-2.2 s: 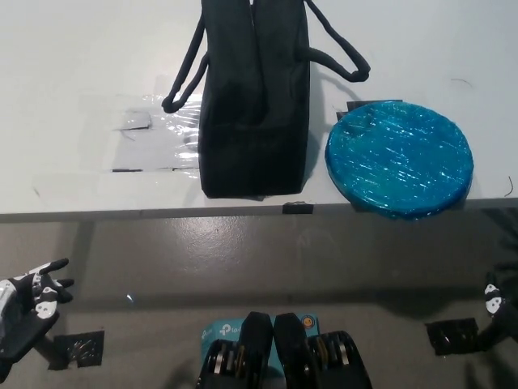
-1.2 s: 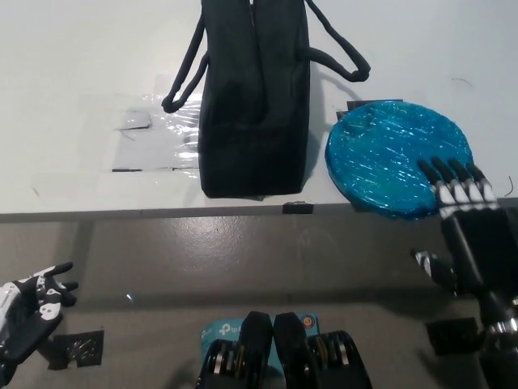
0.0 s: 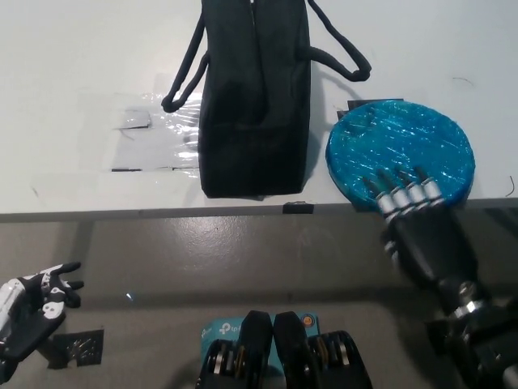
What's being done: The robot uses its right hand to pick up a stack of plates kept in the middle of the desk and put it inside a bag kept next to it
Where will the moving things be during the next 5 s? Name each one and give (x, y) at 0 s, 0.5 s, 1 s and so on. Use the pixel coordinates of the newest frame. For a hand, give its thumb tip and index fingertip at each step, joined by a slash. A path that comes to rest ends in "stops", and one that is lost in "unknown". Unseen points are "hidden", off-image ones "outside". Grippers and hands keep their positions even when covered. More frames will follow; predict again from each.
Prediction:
stack of blue plastic-wrapped plates: (400, 159) (400, 157) (401, 156) (401, 156) (401, 156) (401, 156) (401, 156) (401, 156) (401, 156) (379, 131) (367, 123)
left robot hand: (58, 290)/(80, 265) (61, 293)/(85, 267) (62, 294)/(85, 268) (61, 301)/(86, 276) (60, 303)/(84, 280) (58, 303)/(83, 280) (58, 300)/(84, 276) (61, 292)/(85, 267) (61, 292)/(86, 267) (57, 295)/(83, 271) (55, 295)/(82, 272)
right robot hand: (384, 232)/(363, 178) (428, 210)/(414, 156) (433, 203)/(422, 159) (450, 172)/(441, 121) (449, 199)/(439, 138) (446, 231)/(438, 165) (440, 234)/(434, 171) (430, 228)/(425, 168) (438, 215)/(431, 156) (412, 172)/(399, 112) (385, 165)/(373, 129)

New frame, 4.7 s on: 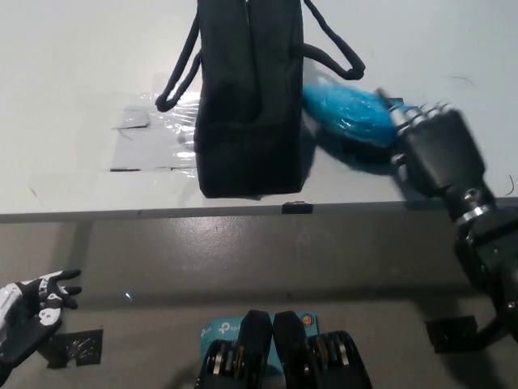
stack of blue plastic-wrapped plates: (366, 117) (369, 125) (374, 126) (389, 117) (425, 95) (454, 90) (444, 70) (433, 30) (408, 3) (375, 0) (349, 0)
left robot hand: (55, 297)/(81, 272) (55, 296)/(83, 273) (55, 299)/(83, 278) (54, 305)/(82, 284) (53, 311)/(81, 290) (51, 312)/(81, 293) (50, 313)/(79, 294) (50, 314)/(80, 296) (51, 317)/(80, 297) (54, 319)/(82, 298) (55, 320)/(83, 299)
right robot hand: (393, 151)/(378, 90) (386, 169)/(376, 142) (403, 168)/(398, 141) (423, 157)/(424, 130) (455, 136)/(467, 117) (488, 98)/(506, 92) (487, 37)/(502, 34) (467, 6)/(484, 5) (445, 0)/(465, 0) outside outside

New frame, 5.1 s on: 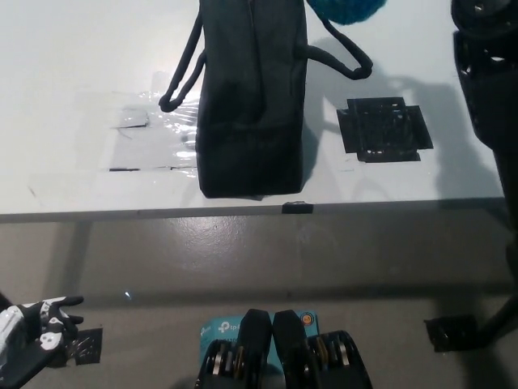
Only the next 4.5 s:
stack of blue plastic-wrapped plates: (344, 0) (309, 0) (293, 0) (283, 11) (269, 21) (251, 32) (247, 37) (249, 38) (253, 40) (259, 45)
left robot hand: (56, 320)/(83, 299) (58, 321)/(86, 300) (62, 321)/(89, 300) (68, 323)/(95, 301) (75, 321)/(101, 299) (82, 319)/(107, 297) (85, 319)/(109, 297) (87, 320)/(112, 299) (87, 323)/(111, 301) (87, 330)/(110, 308)
right robot hand: outside outside outside outside outside (240, 2)/(261, 0) (228, 2)/(254, 0) (215, 30)/(260, 0) (216, 28)/(264, 0) outside

